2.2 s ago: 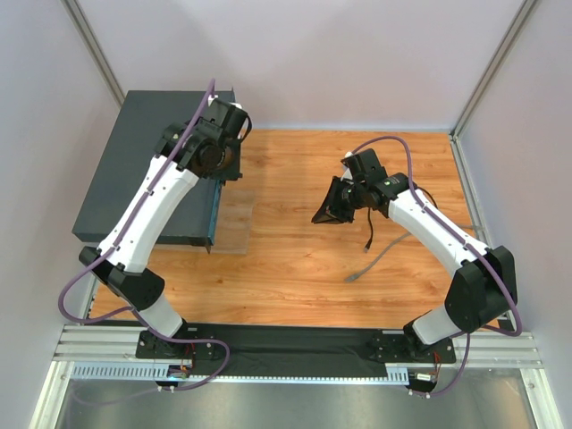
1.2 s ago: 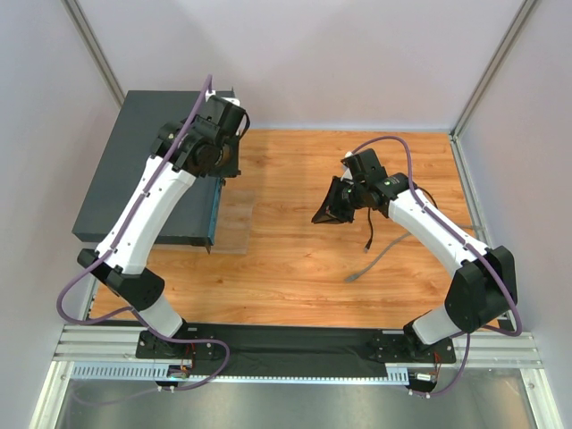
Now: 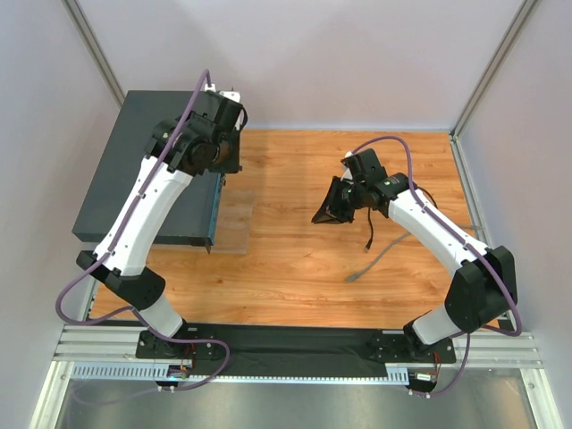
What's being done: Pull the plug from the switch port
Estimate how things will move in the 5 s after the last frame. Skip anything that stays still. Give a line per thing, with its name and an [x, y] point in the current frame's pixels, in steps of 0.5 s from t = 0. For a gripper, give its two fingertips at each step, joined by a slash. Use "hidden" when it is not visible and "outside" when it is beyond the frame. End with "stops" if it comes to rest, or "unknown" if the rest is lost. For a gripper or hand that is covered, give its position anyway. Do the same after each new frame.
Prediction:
robot's left gripper: [228, 166]/[234, 166] [230, 168]/[236, 168] [228, 169]/[234, 169] [228, 169]/[229, 169] [227, 170]/[229, 171] [227, 171]/[229, 171] [231, 172]/[231, 172] [250, 183]/[250, 183] [218, 164]/[231, 164] [176, 177]/[194, 176] [177, 178]/[197, 177]
robot's right gripper: [313, 221]/[314, 221] [314, 220]/[314, 221] [314, 220]/[314, 220] [314, 220]/[314, 220] [313, 220]/[314, 220] [313, 220]/[313, 220] [314, 220]/[314, 220] [314, 220]/[314, 220] [277, 170]/[287, 179] [233, 156]/[244, 167] [230, 162]/[237, 169]

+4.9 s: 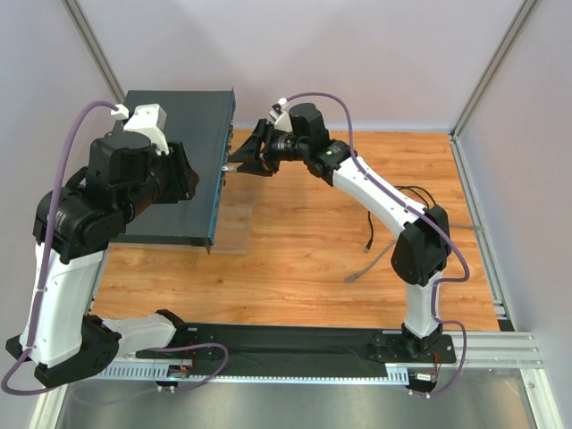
small silver transceiver plug: [229, 168] [229, 168] [229, 168] [229, 168] [229, 168] [229, 168] [229, 168] [229, 168] [229, 168] [235, 169] [278, 186]
robot's right gripper: [230, 159]/[237, 168] [228, 164]/[234, 171] [229, 168]/[232, 172] [230, 168]/[232, 172] [240, 171]/[240, 171] [237, 165]/[242, 173] [230, 159]/[235, 167] [233, 165]/[240, 173] [228, 167]/[233, 174] [228, 169]/[229, 170] [287, 179]/[288, 180]

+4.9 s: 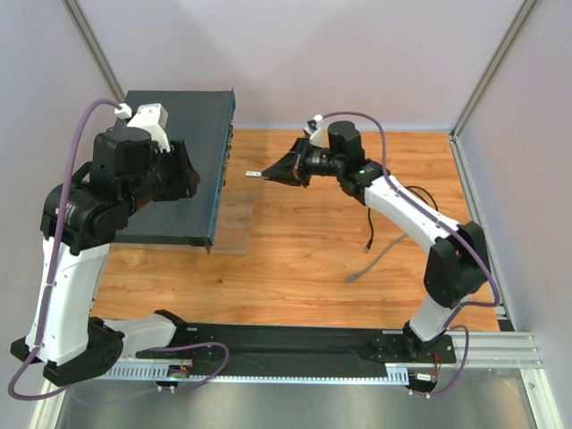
small silver transceiver plug: [255, 173] [351, 224] [356, 238] [356, 241] stops
robot's left gripper: [178, 178]/[198, 177] [186, 177]/[206, 176] [204, 179]/[220, 179] [226, 163]/[246, 163] [241, 144]/[261, 145] [233, 153]/[253, 157] [229, 156]/[248, 160] [226, 162]/[243, 166] [226, 160]/[242, 163] [222, 158]/[237, 162] [224, 160]/[237, 163]
robot's right gripper: [264, 174]/[265, 175] [357, 225]/[358, 226] [365, 243]/[365, 244] [360, 237]/[364, 242] [356, 223]/[370, 231] [345, 237]/[360, 244] stops

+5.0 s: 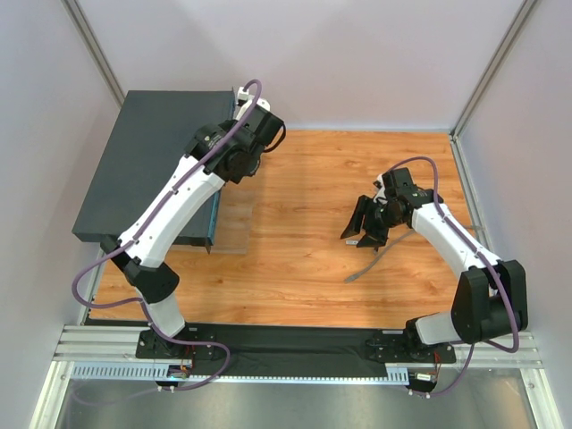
robot's left gripper: [224, 159]/[238, 163] [226, 161]/[241, 165] [223, 164]/[237, 168] [224, 165]/[238, 169] [233, 177]/[246, 181] [208, 165]/[224, 167] [186, 173]/[202, 174] [182, 177]/[198, 177] stops
robot's right gripper: [342, 238]/[355, 245] [340, 238]/[354, 245] [339, 237]/[353, 245] [339, 238]/[353, 245] [336, 239]/[350, 246] [297, 190]/[308, 198] [234, 156]/[238, 161] [231, 163]/[236, 167] [229, 165]/[234, 168] [226, 164]/[230, 167] [227, 164]/[230, 166]

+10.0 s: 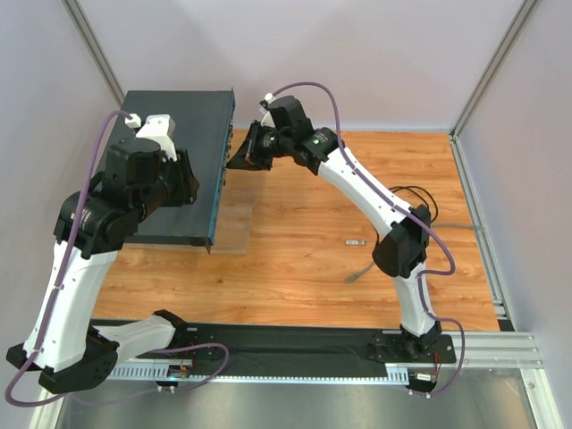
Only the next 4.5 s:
small silver transceiver plug: [222, 164] [222, 164] [228, 164] [272, 164] [308, 195] [354, 237] [357, 223] [352, 224] [343, 230] [342, 232]
robot's left gripper: [181, 184]/[197, 183] [182, 185]/[198, 185] [184, 186]/[200, 185] [184, 186]/[200, 185] [187, 184]/[203, 183] [194, 183]/[209, 183] [190, 185]/[206, 184] [189, 188]/[205, 188] [208, 197]/[225, 201] [215, 240]/[225, 247]
robot's right gripper: [228, 166]/[228, 166] [232, 165]/[232, 165] [241, 165]/[241, 165] [268, 157]/[268, 157] [316, 185]/[316, 185] [356, 237]/[356, 237] [362, 216]/[362, 216] [349, 219]/[351, 218] [337, 216]/[361, 211] [344, 233]/[368, 231]

